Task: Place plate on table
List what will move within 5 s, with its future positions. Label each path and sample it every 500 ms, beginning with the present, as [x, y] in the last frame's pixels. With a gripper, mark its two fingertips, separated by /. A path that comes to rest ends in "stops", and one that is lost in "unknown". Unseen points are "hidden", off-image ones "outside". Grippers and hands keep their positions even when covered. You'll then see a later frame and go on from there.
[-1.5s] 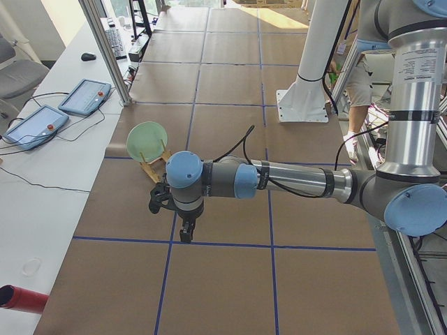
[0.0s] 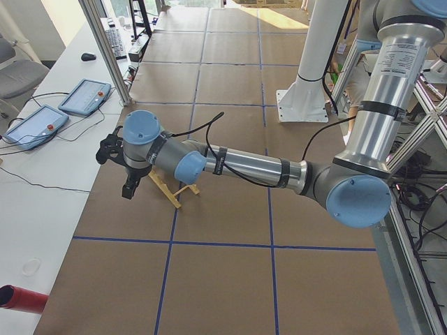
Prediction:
pale green plate: [147, 142] [147, 142] [147, 142] [147, 142] [147, 142] [146, 140] [139, 129] [151, 103] [172, 90] [198, 109] [213, 122]
black robot gripper: [126, 198]/[130, 193] [124, 166]/[127, 162] [123, 138]/[127, 135] [133, 137]/[137, 134] [134, 138]/[136, 135] [133, 137]/[135, 135] [126, 124]/[128, 122] [134, 93]/[136, 91] [153, 73]/[155, 71] [186, 95]/[187, 93] [206, 110]/[207, 107]

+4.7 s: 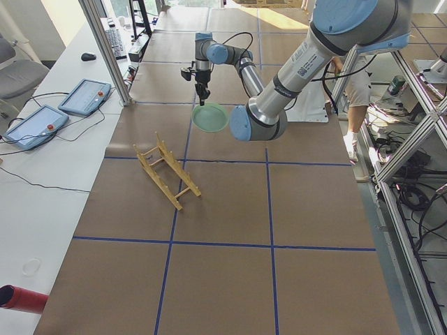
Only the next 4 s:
pale green plate: [210, 117] [216, 125] [221, 133] stops
black robot gripper: [202, 105]/[203, 103] [209, 114]/[211, 110] [214, 120]/[216, 115] [196, 111]/[197, 108] [157, 149]/[161, 145] [163, 206]/[166, 202] [171, 262]/[175, 258] [185, 263]/[188, 258] [183, 254]/[185, 249]

